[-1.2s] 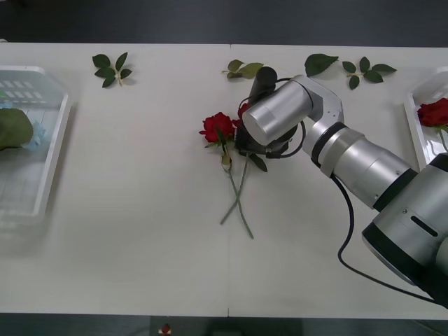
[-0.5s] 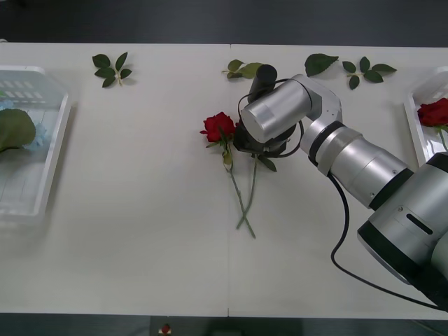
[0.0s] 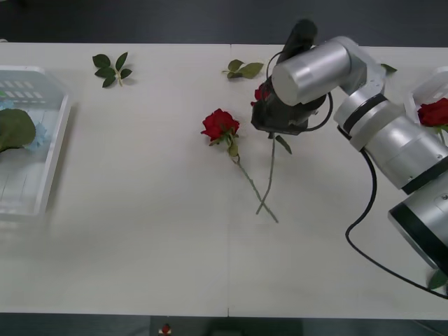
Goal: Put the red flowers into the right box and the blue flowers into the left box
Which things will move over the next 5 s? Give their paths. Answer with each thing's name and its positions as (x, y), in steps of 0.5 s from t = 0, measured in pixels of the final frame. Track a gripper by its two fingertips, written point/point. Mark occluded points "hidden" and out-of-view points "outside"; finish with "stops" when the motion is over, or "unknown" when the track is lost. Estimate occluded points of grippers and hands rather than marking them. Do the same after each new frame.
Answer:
red rose with dark leaf: (272, 142) (380, 121) hidden hidden hidden hidden hidden hidden hidden hidden hidden
red rose with light leaf: (237, 158) (250, 149) (255, 146) stops
robot's left gripper: outside (76, 142)/(48, 135) (128, 170)/(104, 161) (149, 180)/(138, 164) (122, 170)/(120, 146) (122, 155)/(121, 133) stops
robot's right gripper: (268, 129)/(269, 129) (368, 94)/(368, 94) outside outside outside outside (413, 107)/outside (297, 145)/(325, 125) (254, 153)/(282, 132) (239, 153)/(266, 134) (228, 153)/(252, 136)

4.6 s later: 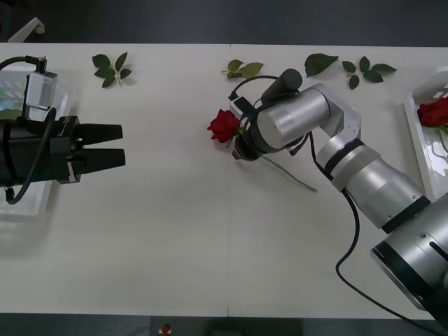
red rose with light leaf: (255, 146) (254, 150) (254, 154) (273, 148) (344, 118) hidden hidden hidden hidden hidden hidden
robot's right gripper: (236, 153)/(262, 135) (230, 150)/(249, 137) (241, 143)/(241, 143) (254, 139)/(254, 139) (361, 97)/(362, 97) outside outside outside (431, 101)/outside (387, 94)/(400, 94) (380, 168)/(367, 134)

